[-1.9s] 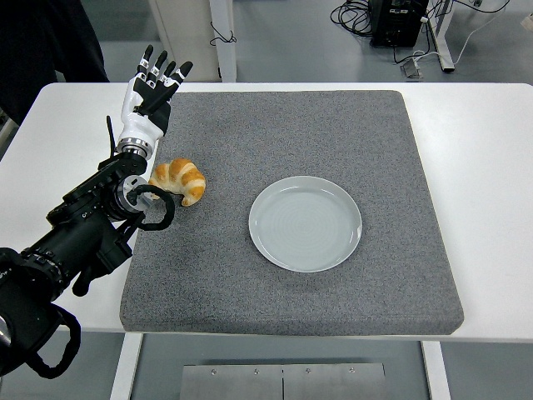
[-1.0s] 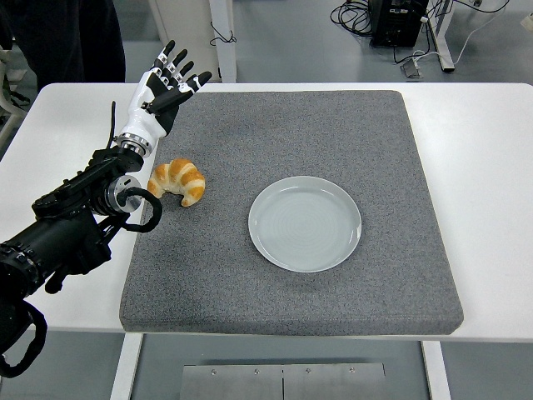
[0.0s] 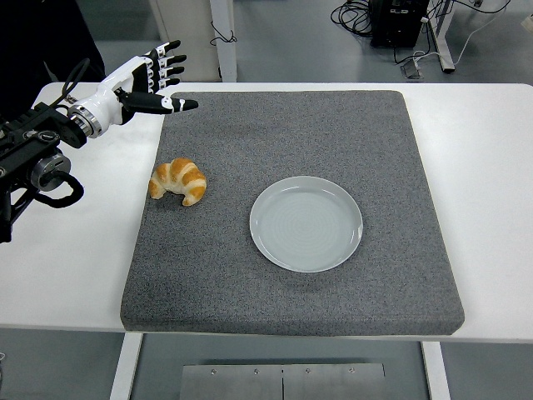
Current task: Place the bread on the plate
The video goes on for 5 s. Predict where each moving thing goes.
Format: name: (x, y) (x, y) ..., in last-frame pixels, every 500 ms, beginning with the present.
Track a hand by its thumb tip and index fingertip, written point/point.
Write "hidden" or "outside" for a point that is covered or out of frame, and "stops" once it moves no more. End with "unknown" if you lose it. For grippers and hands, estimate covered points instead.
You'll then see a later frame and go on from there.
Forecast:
golden croissant: (179, 180) (179, 180) (179, 180) (179, 180) (179, 180) (179, 180) (180, 180) (182, 174) (185, 143) (190, 111) (221, 92)
white and black robot hand: (197, 104)/(180, 42) (185, 142)/(192, 68) (180, 176)/(208, 107) (172, 189)/(208, 124) (173, 193)/(210, 130) (178, 197)/(212, 140) (185, 197)/(215, 152) (188, 190)/(213, 159) (191, 158)/(214, 132) (197, 125)/(218, 103) (227, 108)/(251, 85)

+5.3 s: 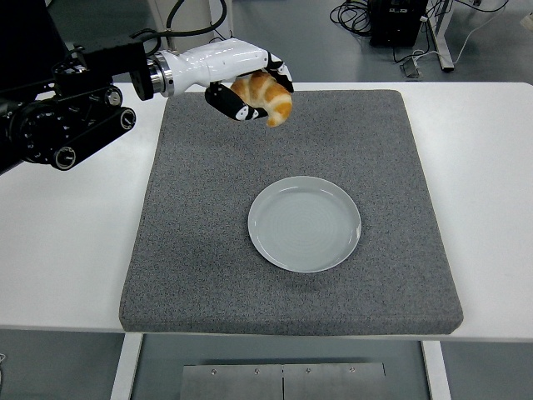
golden croissant: (261, 97) (309, 127) (320, 164) (319, 193) (314, 209) (312, 211) stops
white and black robot hand: (267, 113)/(292, 91) (313, 143)/(341, 123) (325, 179)/(353, 162) (324, 205)/(352, 190) (318, 220)/(348, 204) (316, 225)/(352, 201) (312, 226)/(355, 184) (307, 210)/(350, 141) (307, 135)/(319, 46) (282, 96)/(264, 15) (256, 82)/(223, 22)

